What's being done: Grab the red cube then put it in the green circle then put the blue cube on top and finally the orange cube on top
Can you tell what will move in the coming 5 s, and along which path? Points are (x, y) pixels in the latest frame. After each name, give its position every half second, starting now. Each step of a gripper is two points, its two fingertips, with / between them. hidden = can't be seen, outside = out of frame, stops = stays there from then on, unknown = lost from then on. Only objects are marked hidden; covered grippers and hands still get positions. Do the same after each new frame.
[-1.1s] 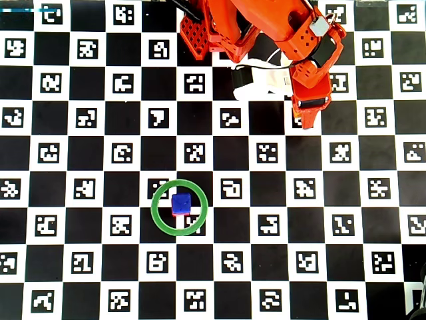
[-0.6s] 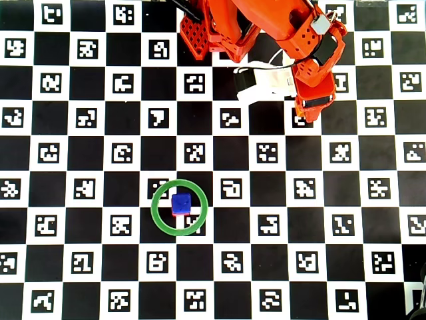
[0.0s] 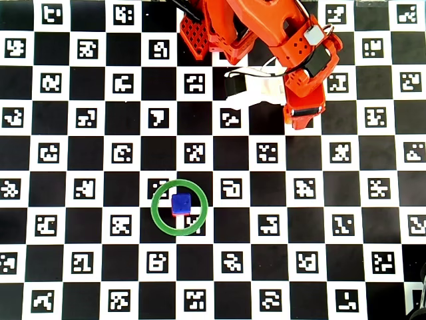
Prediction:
red robot gripper: (298, 124)/(291, 105) (273, 141)/(268, 122) (242, 161)/(241, 142) (210, 187)/(212, 168) (188, 205)/(190, 185) (182, 211)/(184, 192) (181, 213)/(183, 194) (180, 214)/(182, 195) (180, 212)/(182, 192) (180, 211)/(182, 191) (181, 222)/(182, 191)

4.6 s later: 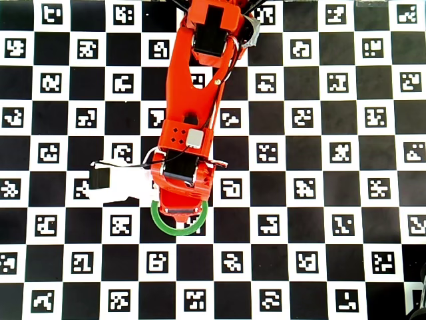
red robot gripper: (180, 211)/(182, 191) (182, 225)/(182, 191) (183, 231)/(183, 188) (185, 227)/(185, 182) (187, 222)/(186, 176) (190, 174)/(188, 152) (195, 148)/(192, 143) (204, 139)/(200, 137) (220, 127)/(214, 127) (219, 126)/(212, 125) (217, 124)/(210, 124)

